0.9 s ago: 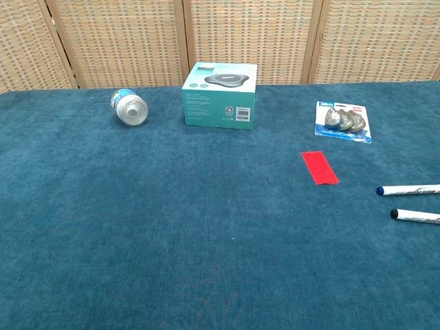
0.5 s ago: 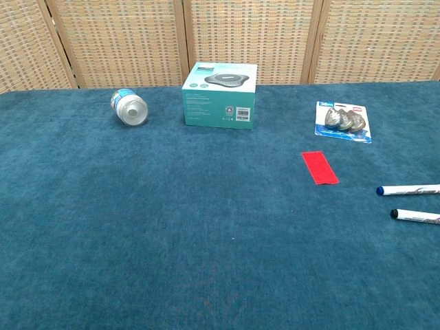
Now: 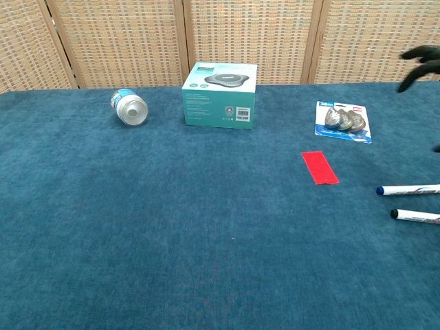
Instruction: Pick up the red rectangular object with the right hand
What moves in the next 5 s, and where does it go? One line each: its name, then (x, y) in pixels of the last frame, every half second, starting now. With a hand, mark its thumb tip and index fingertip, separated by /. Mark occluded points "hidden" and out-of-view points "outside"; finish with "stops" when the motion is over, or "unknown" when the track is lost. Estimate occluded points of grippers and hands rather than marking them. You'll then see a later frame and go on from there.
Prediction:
right robot hand: (434, 150)/(399, 91) (364, 162)/(341, 128) (343, 181)/(321, 150) (330, 185)/(309, 154) (322, 186)/(303, 157) (318, 163)/(302, 134) (318, 155)/(302, 125) (317, 181)/(298, 148) (318, 186)/(299, 155) (318, 182)/(304, 156) (318, 176)/(309, 159)

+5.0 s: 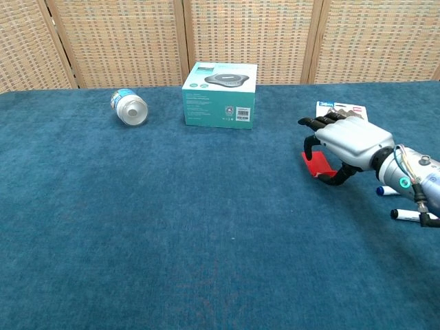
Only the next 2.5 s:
red rectangular tape strip: (319, 164) (319, 164) (319, 163) (321, 116) (332, 94) (349, 104)
right robot hand: (318, 176)/(309, 159) (318, 174)/(318, 169) (318, 171)/(320, 169) (319, 110)/(322, 108) (331, 76)/(327, 44) (346, 80)/(332, 4)

